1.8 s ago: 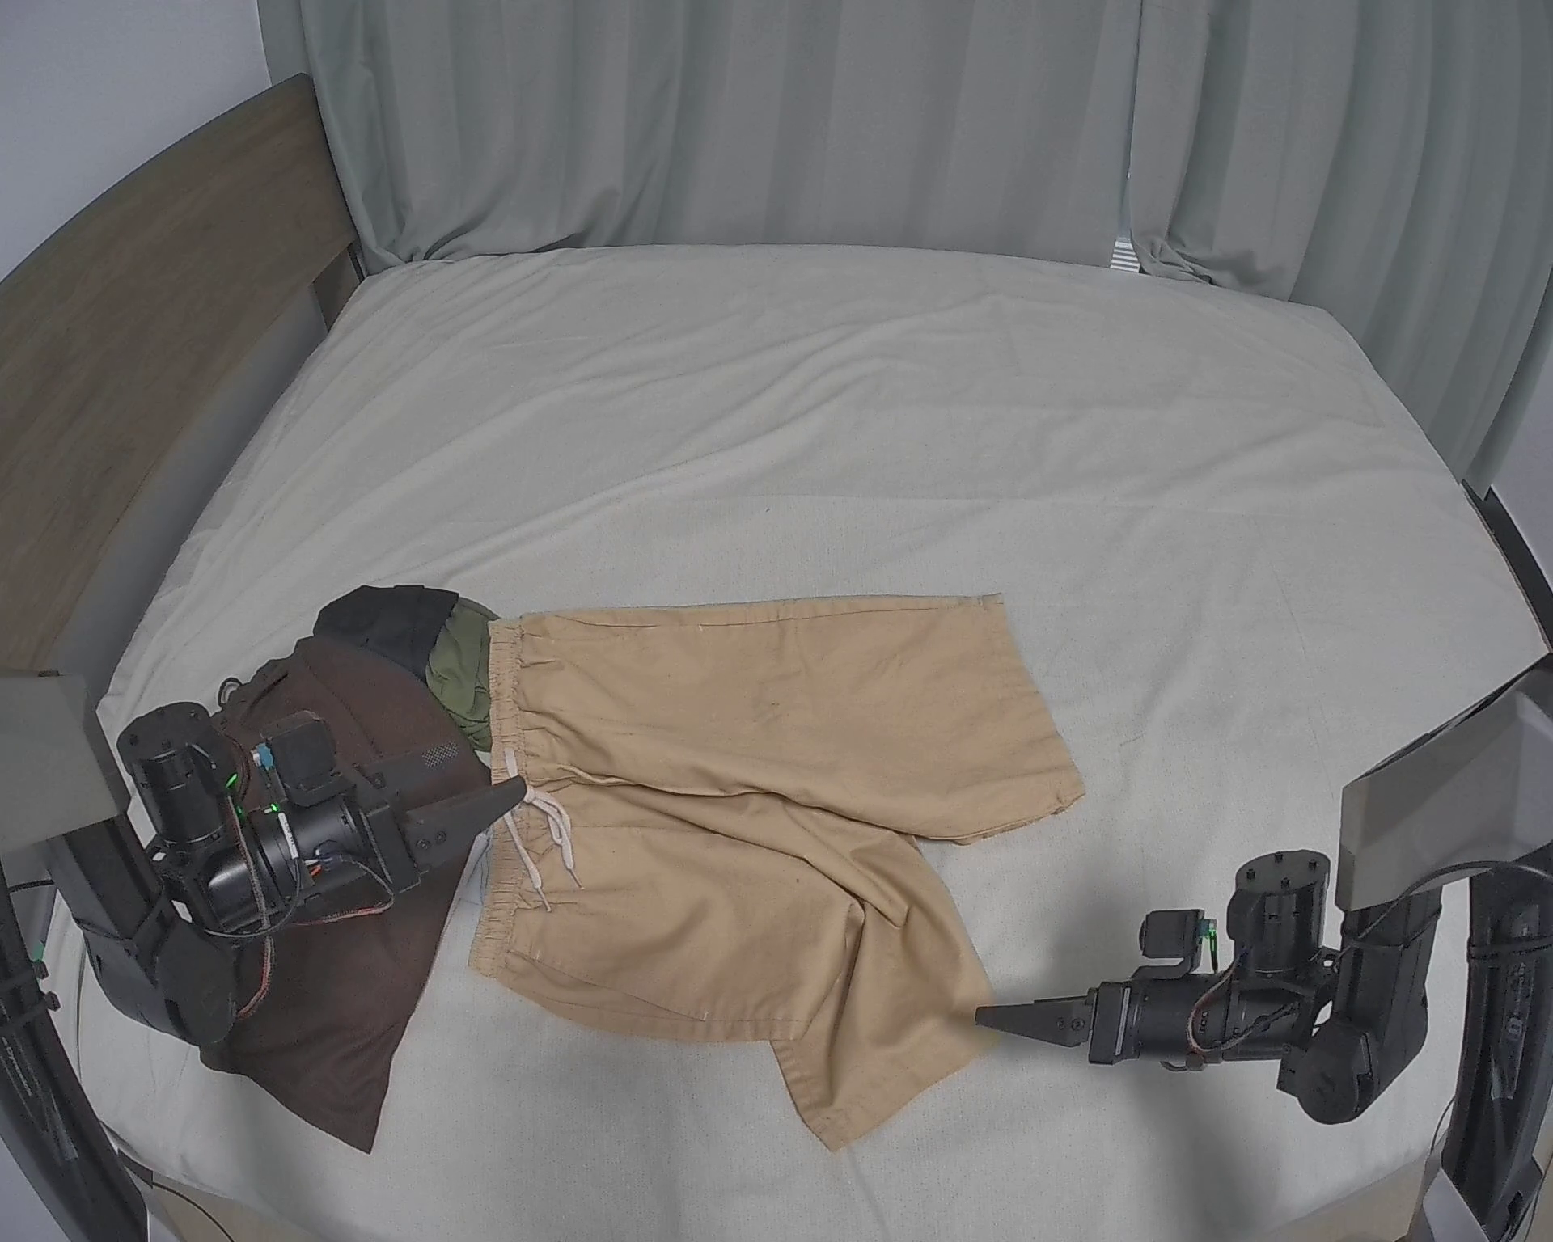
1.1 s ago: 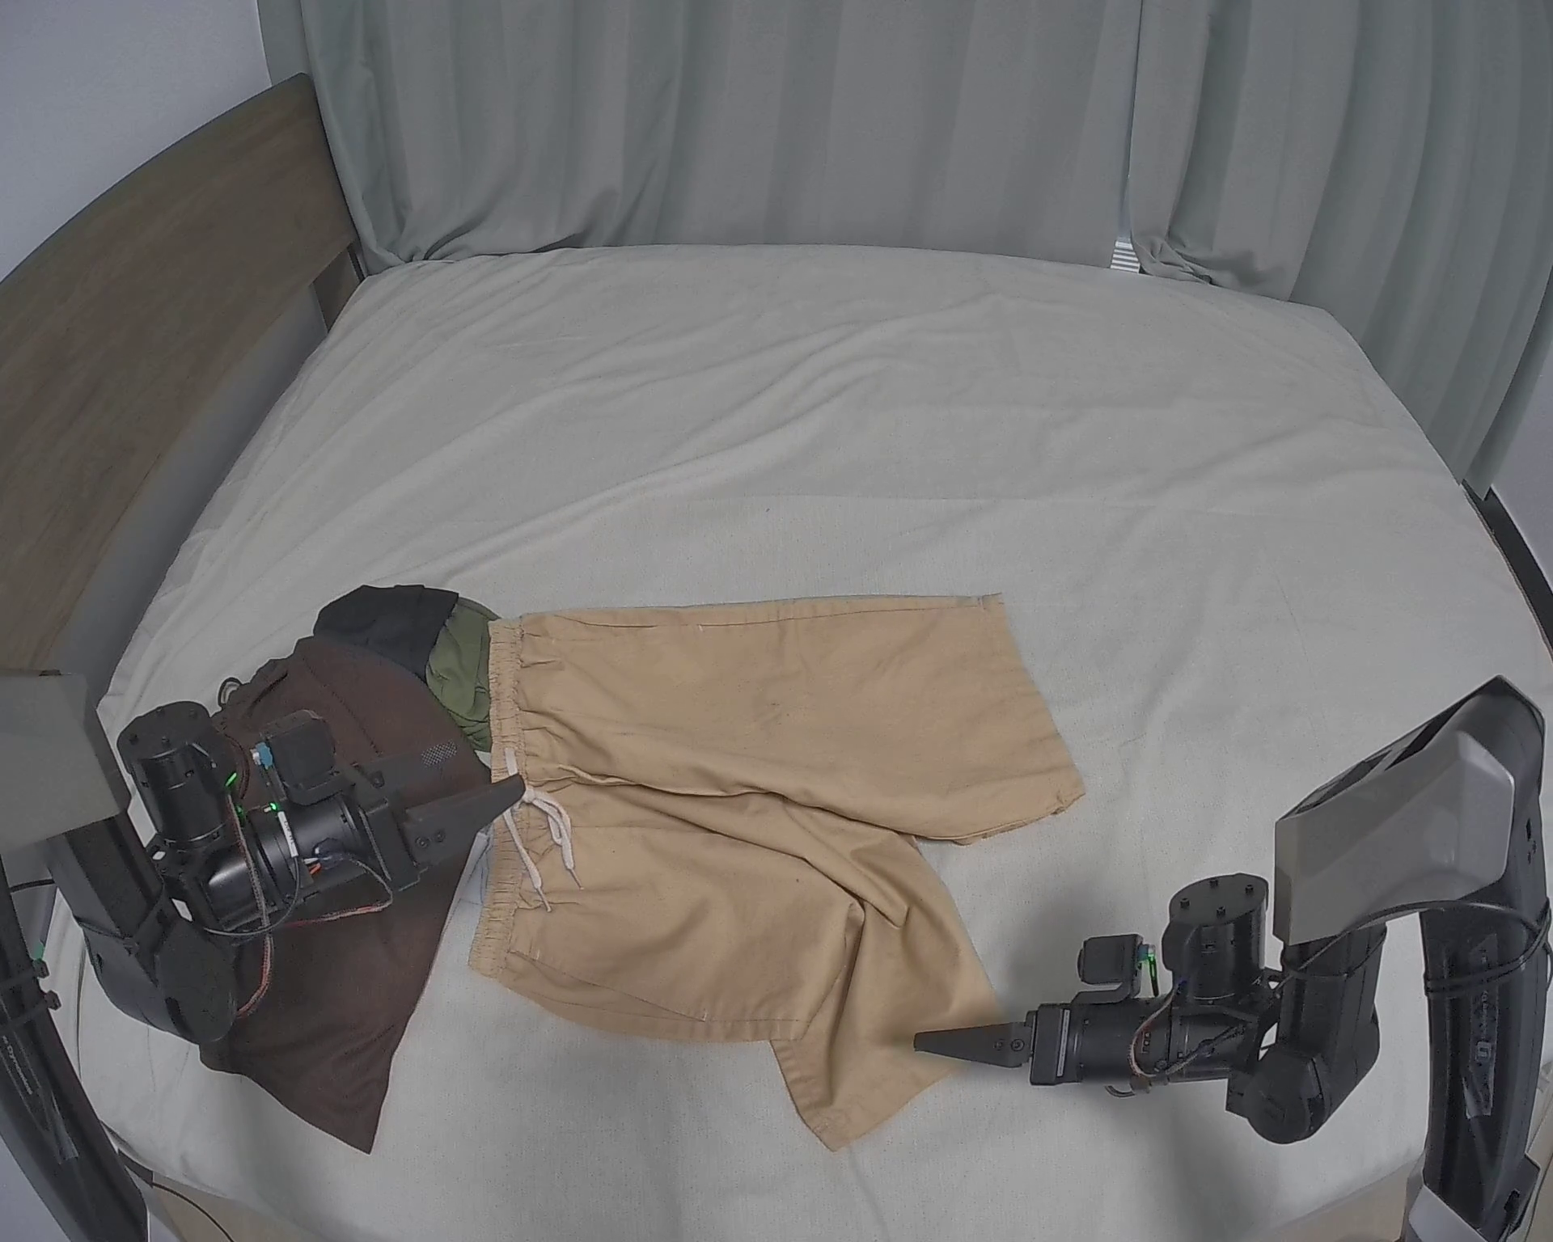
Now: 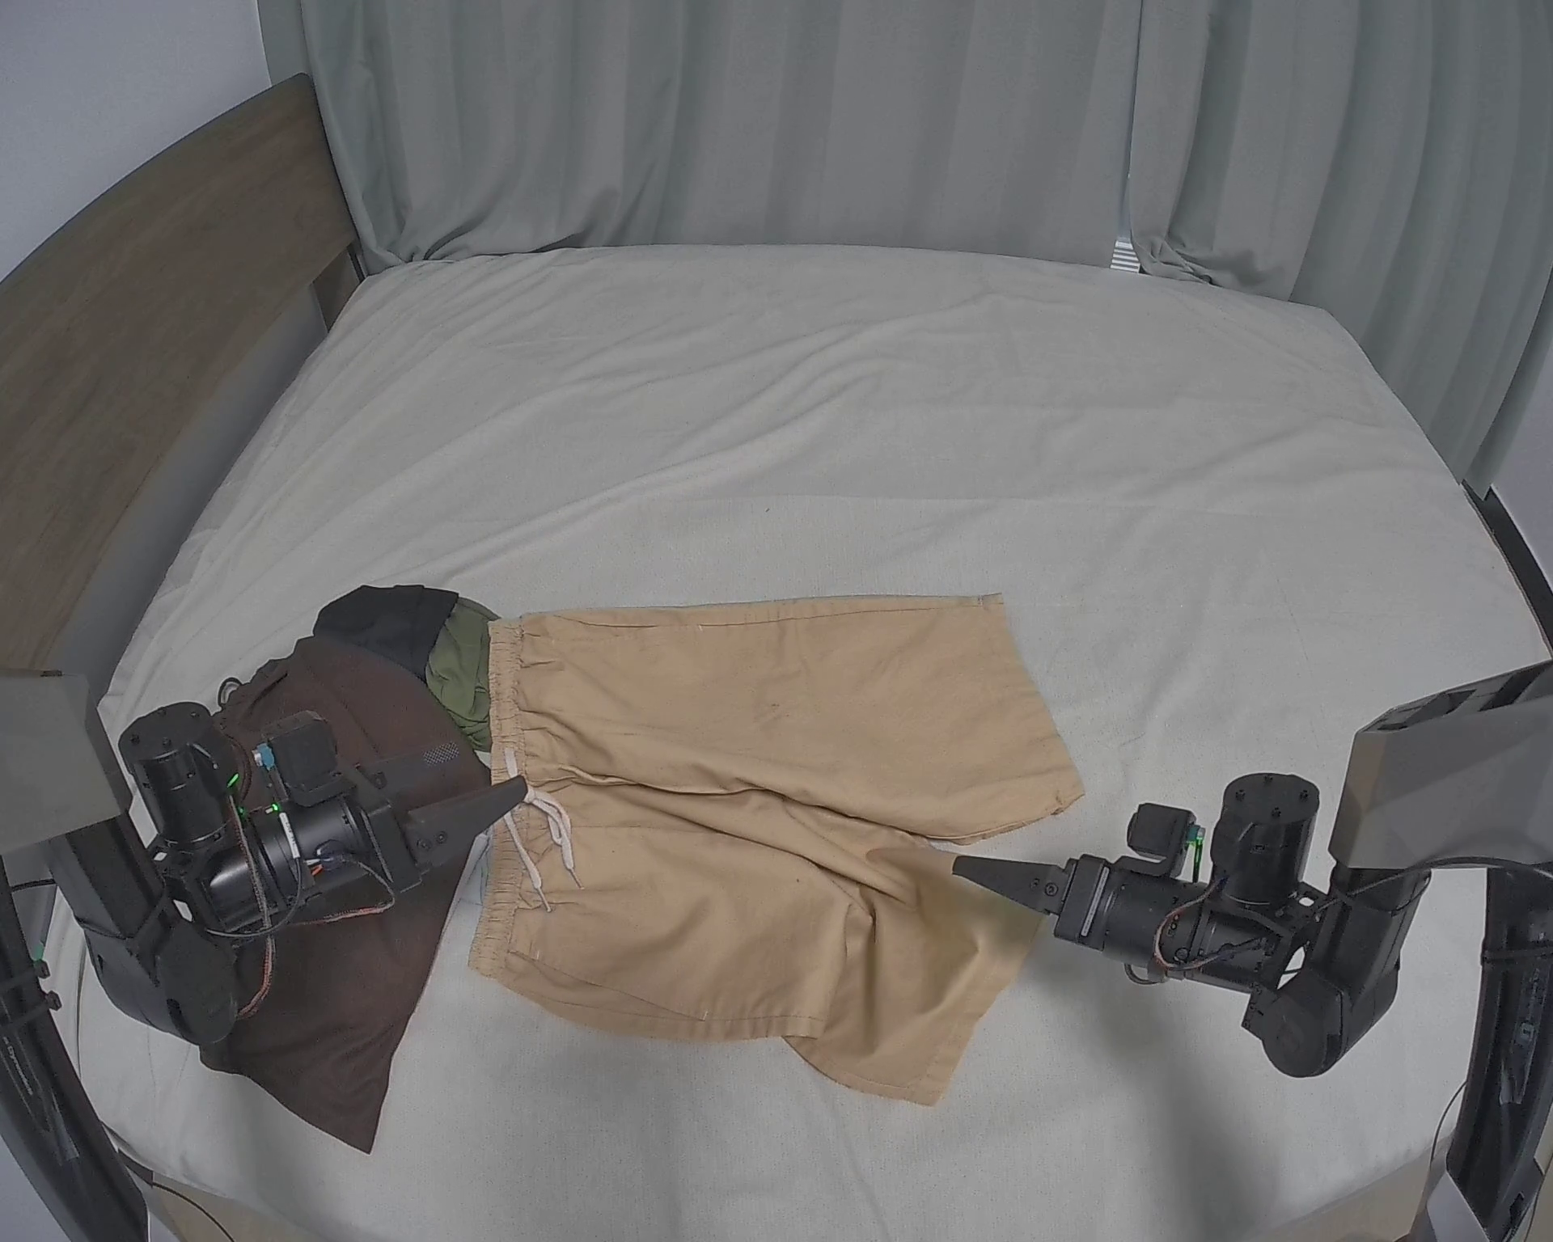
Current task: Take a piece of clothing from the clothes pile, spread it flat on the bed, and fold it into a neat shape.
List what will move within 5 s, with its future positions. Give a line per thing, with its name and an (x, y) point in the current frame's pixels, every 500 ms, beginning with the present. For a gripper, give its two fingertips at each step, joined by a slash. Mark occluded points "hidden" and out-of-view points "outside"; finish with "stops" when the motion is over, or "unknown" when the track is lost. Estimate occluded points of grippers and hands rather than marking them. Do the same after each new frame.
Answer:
robot's left gripper: (455, 745)/(518, 783) (455, 747)/(518, 785) (456, 748)/(519, 787) (455, 747)/(519, 786) (457, 747)/(520, 786) (457, 748)/(520, 787) (463, 763)/(526, 800) (463, 782)/(524, 818) (459, 828)/(518, 861) (454, 885)/(511, 907) (451, 934)/(509, 957)
robot's right gripper: (960, 857)/(1015, 878) (945, 908)/(997, 944) (941, 889)/(995, 932) (966, 837)/(1017, 887) (1023, 848)/(1026, 850) (1043, 780)/(1046, 782) (1042, 765)/(1044, 767) (1037, 706)/(1096, 738) (1028, 696)/(1091, 720) (1018, 703)/(1081, 723) (1017, 705)/(1082, 723)

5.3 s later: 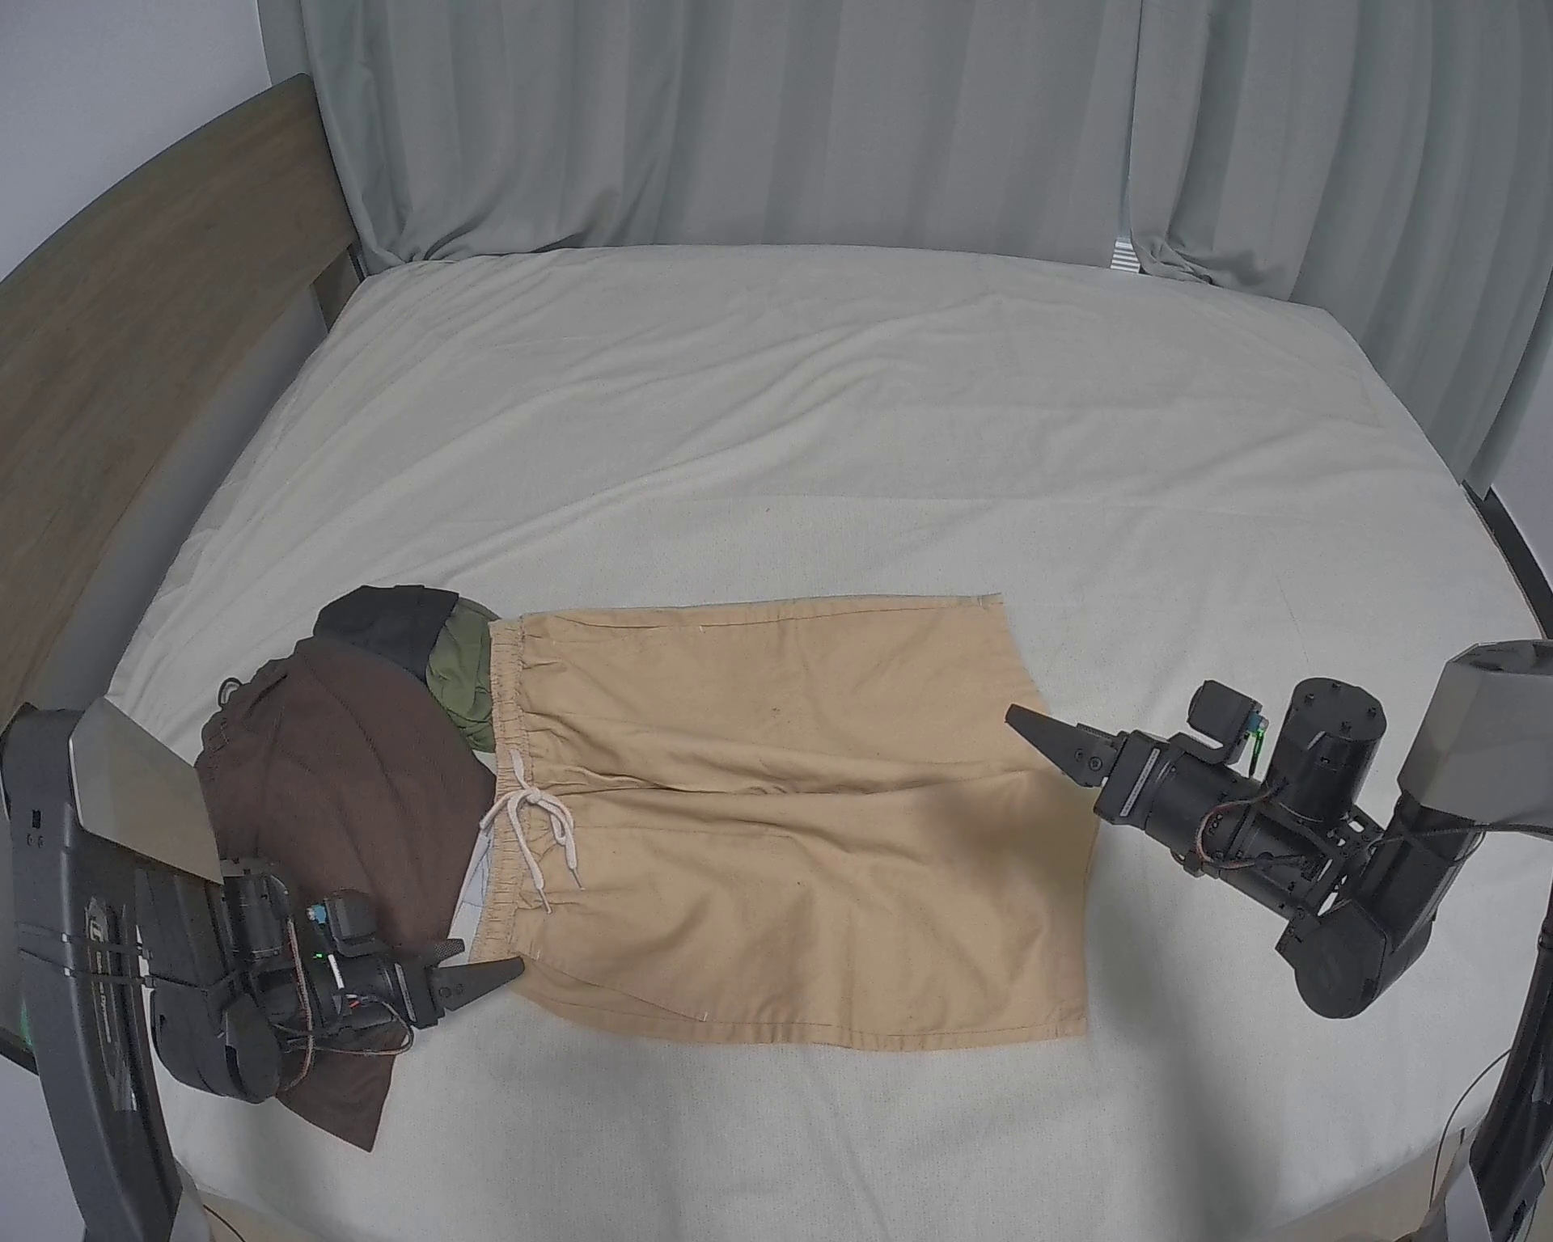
tan drawstring shorts: (786, 822) (786, 822) (786, 822) (786, 822) (786, 822) (786, 822) (788, 829) (794, 844) (797, 857) (792, 862) (786, 867)
robot's left gripper: (459, 944)/(516, 963) (483, 953)/(538, 959) (506, 955)/(511, 955) (506, 952)/(511, 953) (507, 953)/(511, 954) (506, 952)/(511, 953) (507, 950)/(511, 951) (500, 960)/(505, 960) (491, 1035)/(495, 1036) (484, 1042)/(488, 1043) (473, 1034)/(477, 1037)
robot's right gripper: (1017, 706)/(1082, 724) (1019, 706)/(1084, 724) (1031, 799)/(1100, 797) (1056, 939)/(1127, 924) (1041, 998)/(1111, 982) (1017, 1021)/(1085, 1005) (1047, 1015)/(1051, 1014) (1063, 1027)/(1067, 1026) (1082, 1066)/(1086, 1065) stops

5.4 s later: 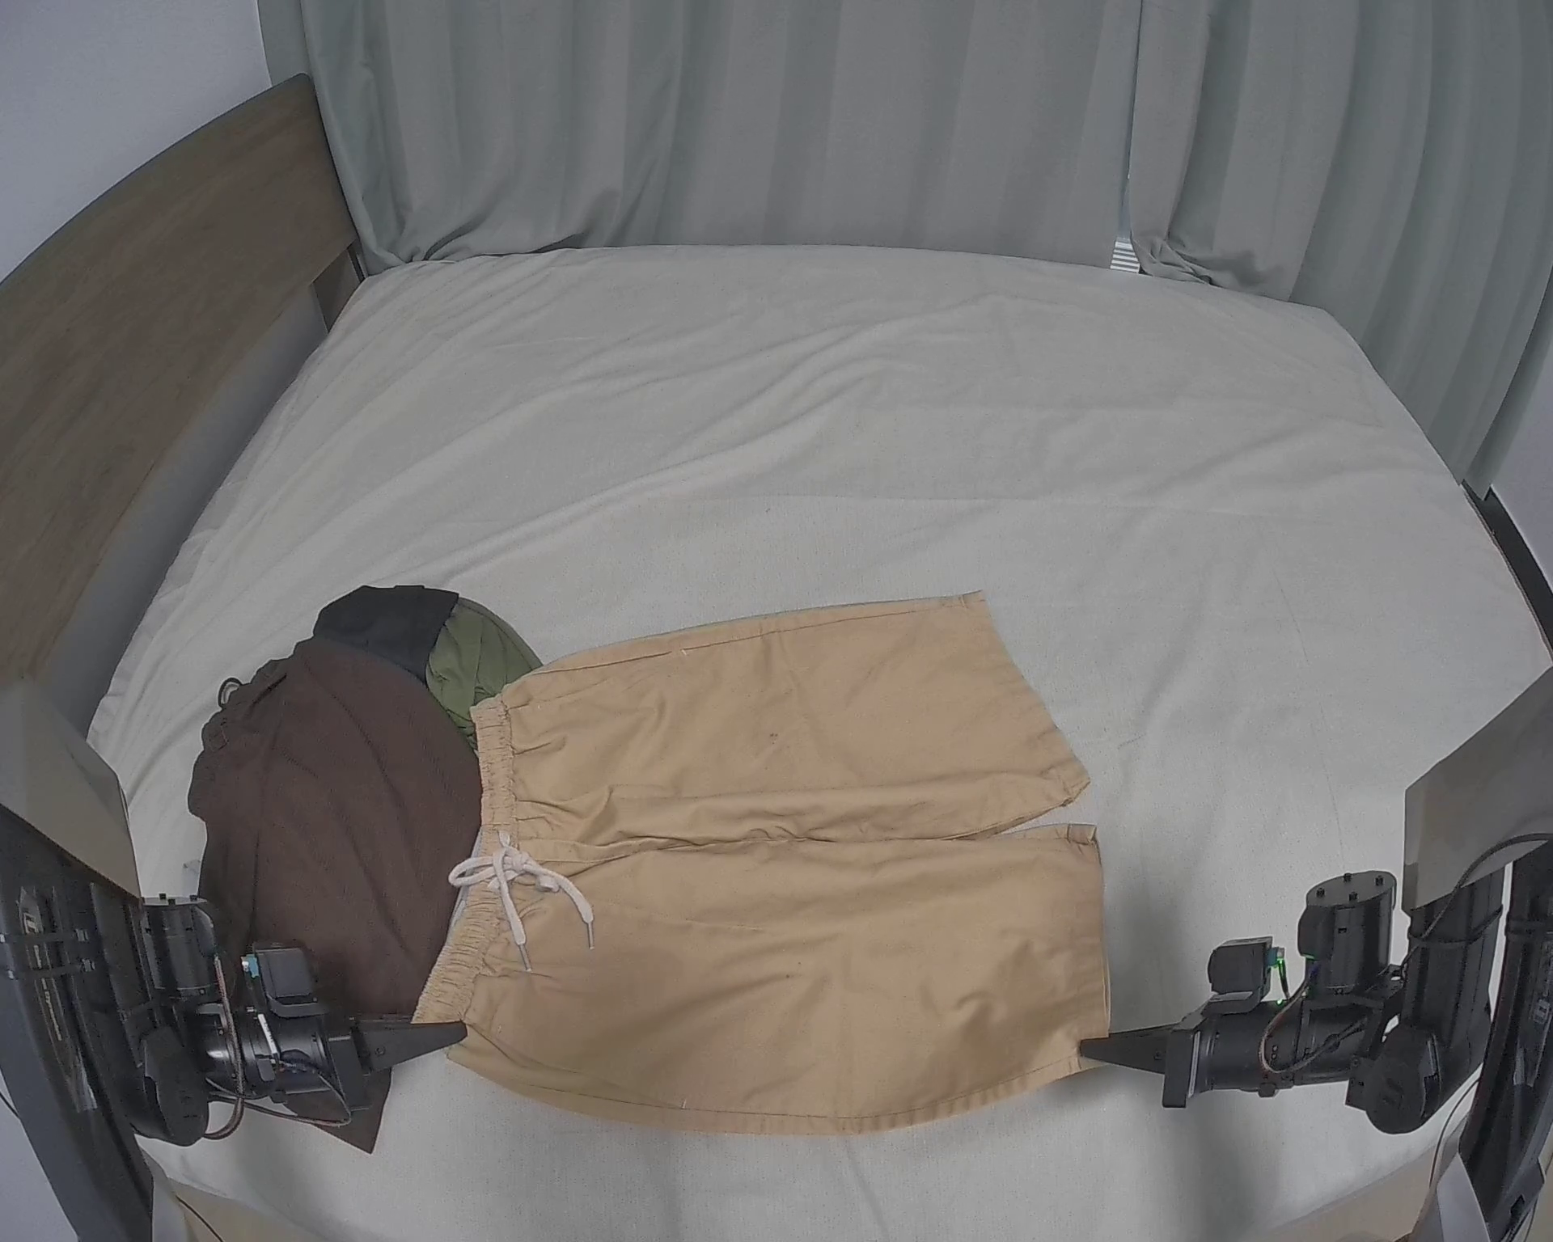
tan drawstring shorts: (781, 871) (785, 861) (786, 845) (780, 821) (773, 796) (772, 773) (780, 753) (781, 744) stops
robot's left gripper: (458, 1027)/(461, 1030) (463, 969)/(465, 972) (466, 932)/(469, 935) (457, 897)/(461, 899) (448, 869)/(452, 870) (450, 852)/(454, 853) (440, 814)/(444, 813) (437, 774)/(441, 773) (444, 744)/(448, 742) (451, 723)/(455, 721) (469, 705)/(472, 702)
robot's right gripper: (1085, 1043)/(1089, 1041) (1095, 1004)/(1099, 1003) (1107, 943)/(1110, 942) (1114, 892)/(1117, 891) (1128, 816)/(1130, 815) (1138, 754)/(1140, 754) (1142, 693)/(1144, 693) (1117, 644)/(1119, 645) (1102, 615)/(1104, 617) (1085, 592)/(1087, 593) (1051, 566)/(1053, 568)

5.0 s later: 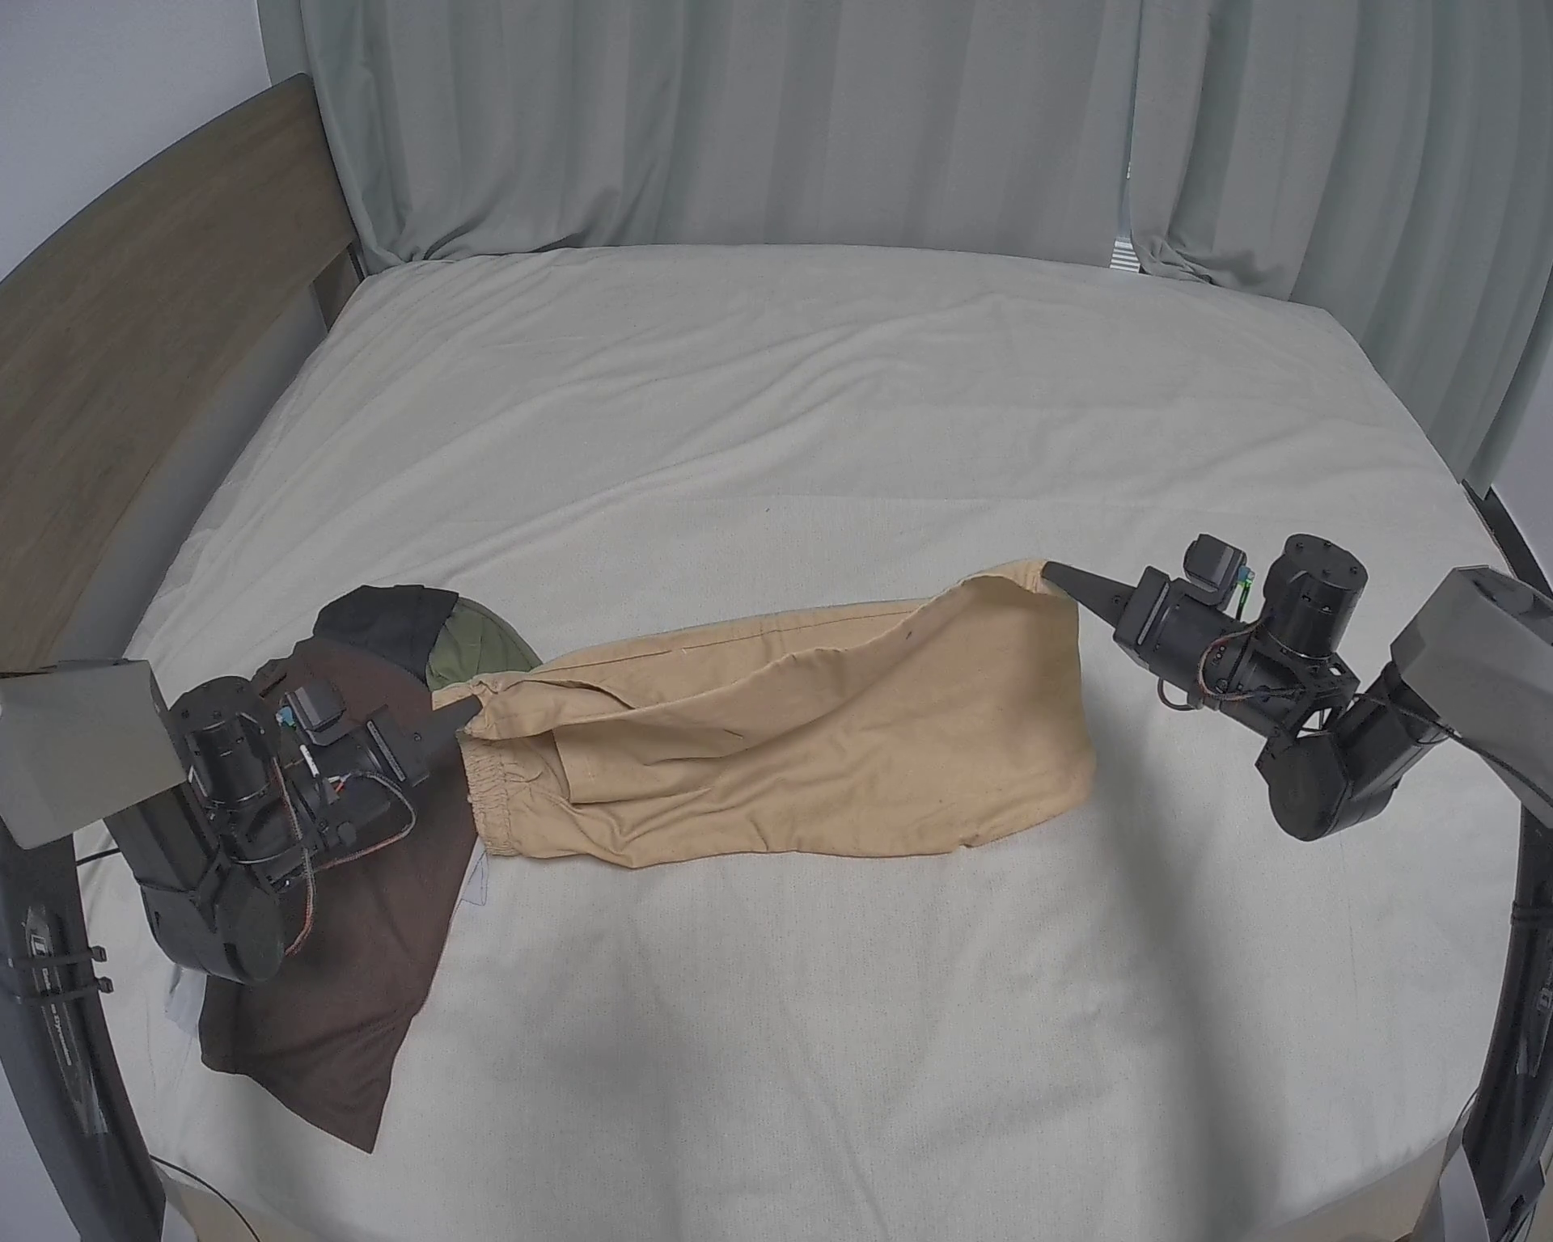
tan drawstring shorts: (781, 735) (777, 735) (771, 727) (769, 725) (769, 725) (769, 725) (769, 725) (774, 730) (786, 742) (798, 754) (835, 803)
robot's left gripper: (469, 705)/(472, 702) (470, 698)/(480, 690) (440, 703)/(479, 662) (427, 726)/(474, 696) (428, 745)/(487, 735) (426, 747)/(485, 739) (425, 746)/(484, 737) (427, 748)/(486, 739) (431, 753)/(489, 744) (432, 755)/(491, 747) (441, 767)/(499, 760)
robot's right gripper: (1051, 566)/(1053, 568) (1026, 565)/(1033, 571) (1012, 563)/(1050, 597) (1008, 713)/(1048, 744) (961, 777)/(1008, 802) (934, 820)/(988, 844) (913, 797)/(969, 826) (901, 755)/(952, 796) (927, 786)/(930, 788) (959, 814)/(963, 817) (1012, 888)/(1016, 889)

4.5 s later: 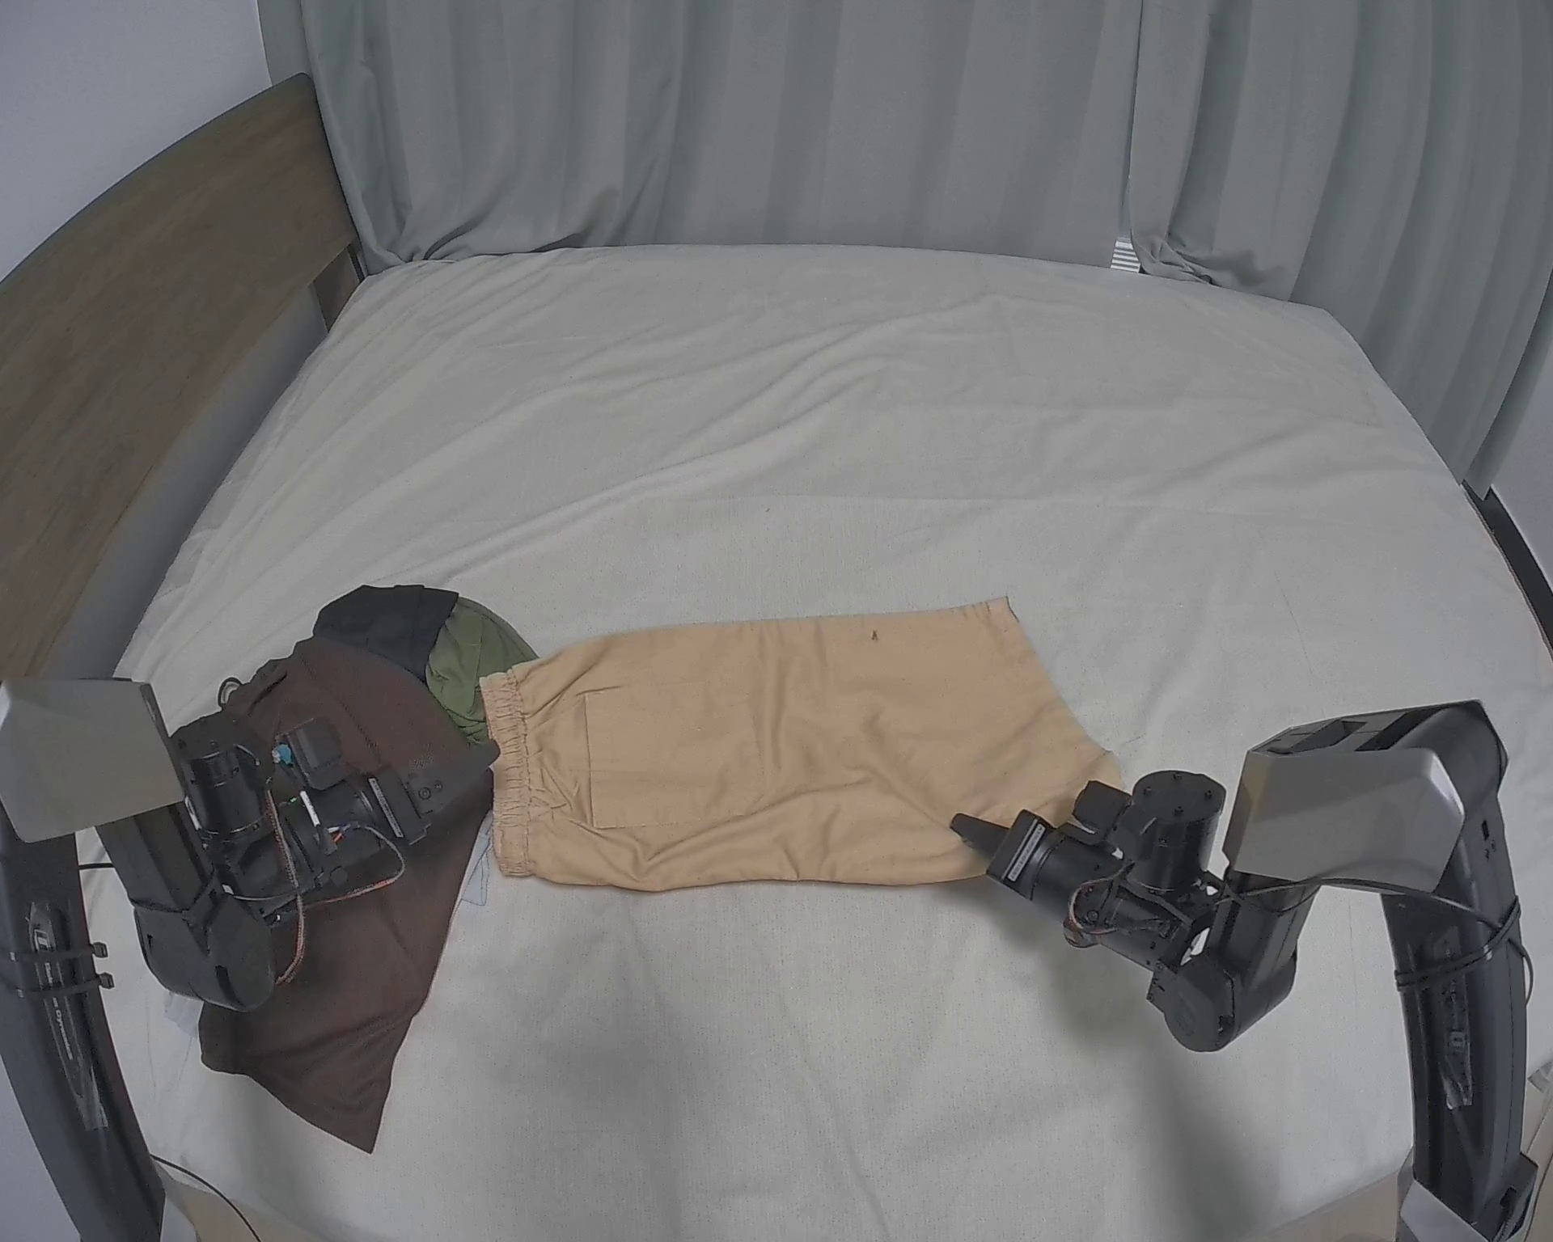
tan drawstring shorts: (798, 754) (835, 803) (847, 827) (847, 830) (847, 830) (847, 830) (847, 830) (847, 830) (847, 830) (823, 842) (752, 864)
robot's left gripper: (432, 755)/(491, 747) (441, 767)/(499, 760) (463, 778)/(512, 777) (475, 789)/(523, 790) (494, 812)/(543, 814) (522, 863)/(575, 861) (569, 894)/(624, 884) (597, 874)/(646, 848) (606, 850)/(613, 846) (572, 856)/(579, 854) (494, 860)/(501, 859)
robot's right gripper: (959, 814)/(963, 817) (1012, 888)/(1016, 889) (1012, 916)/(1024, 920) (971, 982)/(1045, 993) (982, 913)/(1047, 919) (997, 868)/(1059, 877) (994, 865)/(1056, 873) (991, 865)/(1053, 873) (989, 868)/(1052, 876) (983, 885)/(1048, 892) (968, 906)/(1034, 910)

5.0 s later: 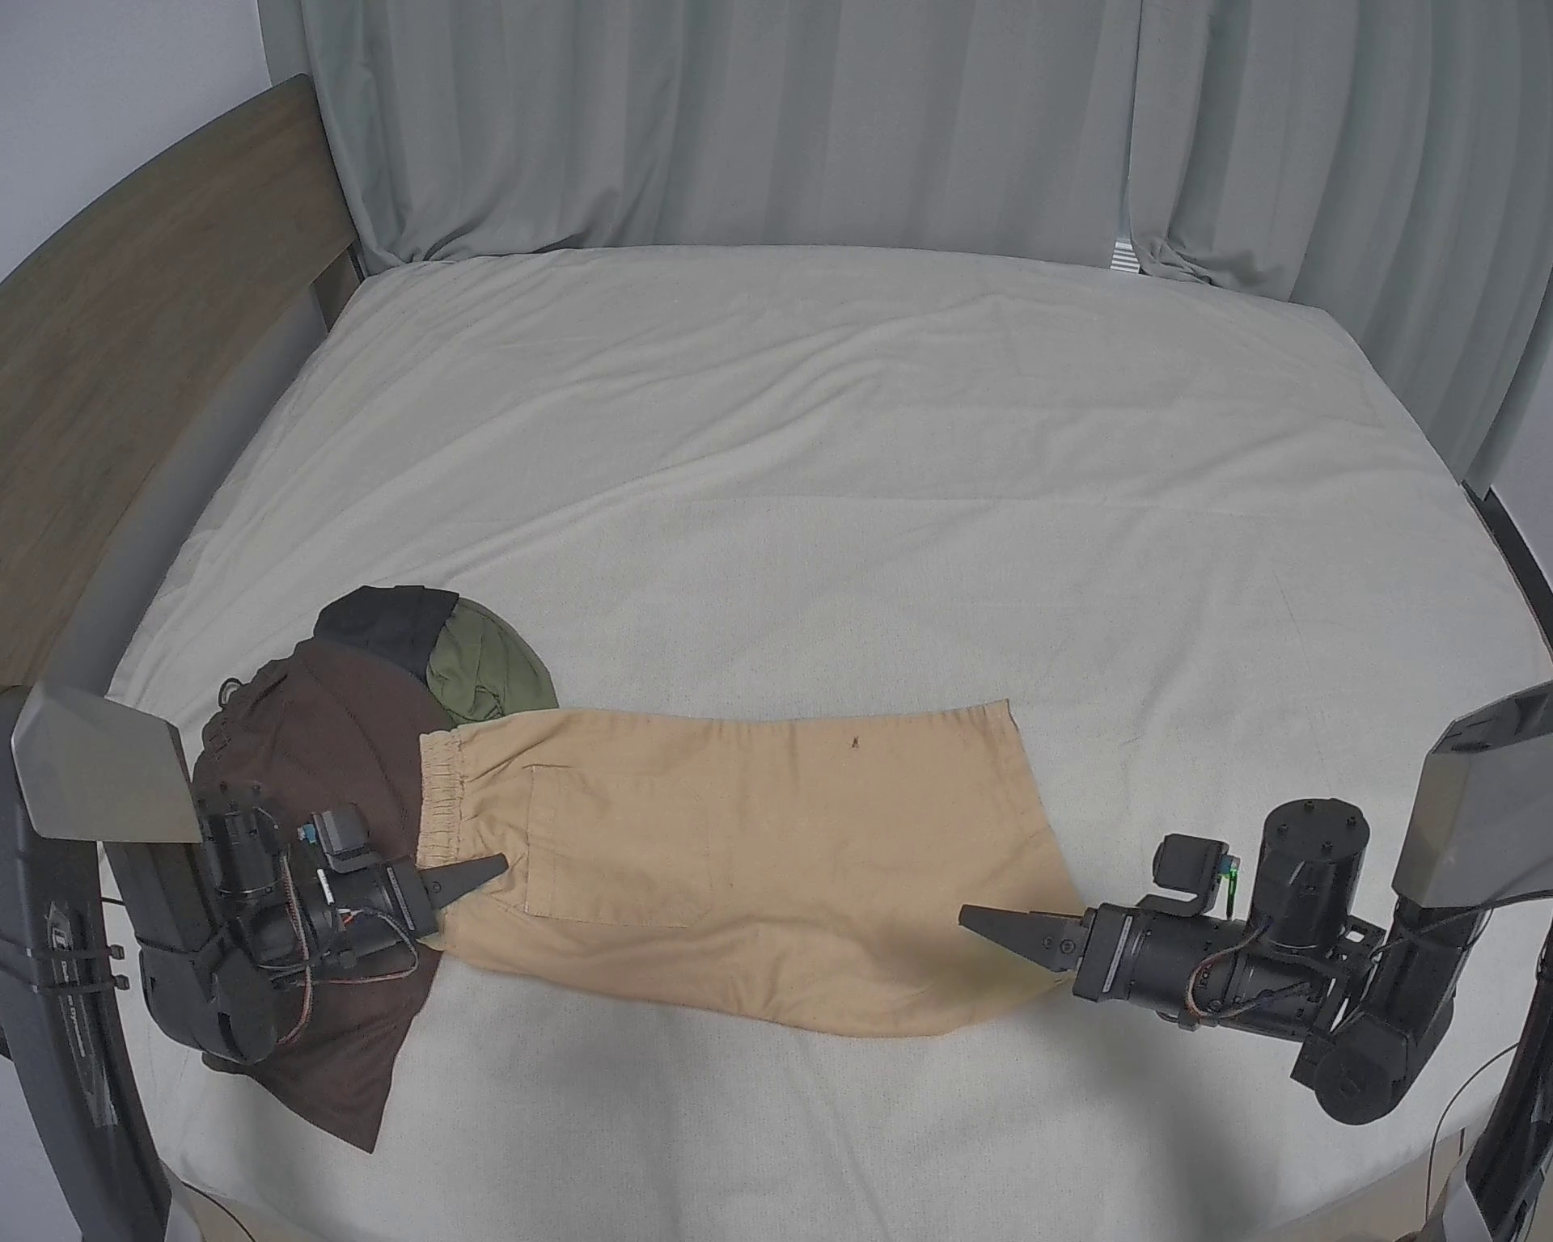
tan drawstring shorts: (752, 864) (699, 876) (676, 879) (684, 883) (725, 880) (762, 877) (795, 880) (820, 881) (830, 885) (830, 893) (837, 896)
robot's left gripper: (494, 860)/(501, 859) (440, 856)/(446, 855) (401, 854)/(406, 853) (444, 843)/(450, 844) (550, 818)/(557, 820) (632, 807)/(640, 809) (738, 804)/(746, 806) (805, 812)/(813, 813) (860, 833)/(867, 834) (846, 838)/(886, 847) (803, 849)/(863, 870)
robot's right gripper: (968, 906)/(1034, 910) (961, 915)/(1028, 917) (957, 917)/(1025, 919) (957, 916)/(1025, 918) (961, 909)/(1028, 912) (965, 902)/(1031, 906) (979, 890)/(1044, 896) (985, 879)/(1049, 888) stops

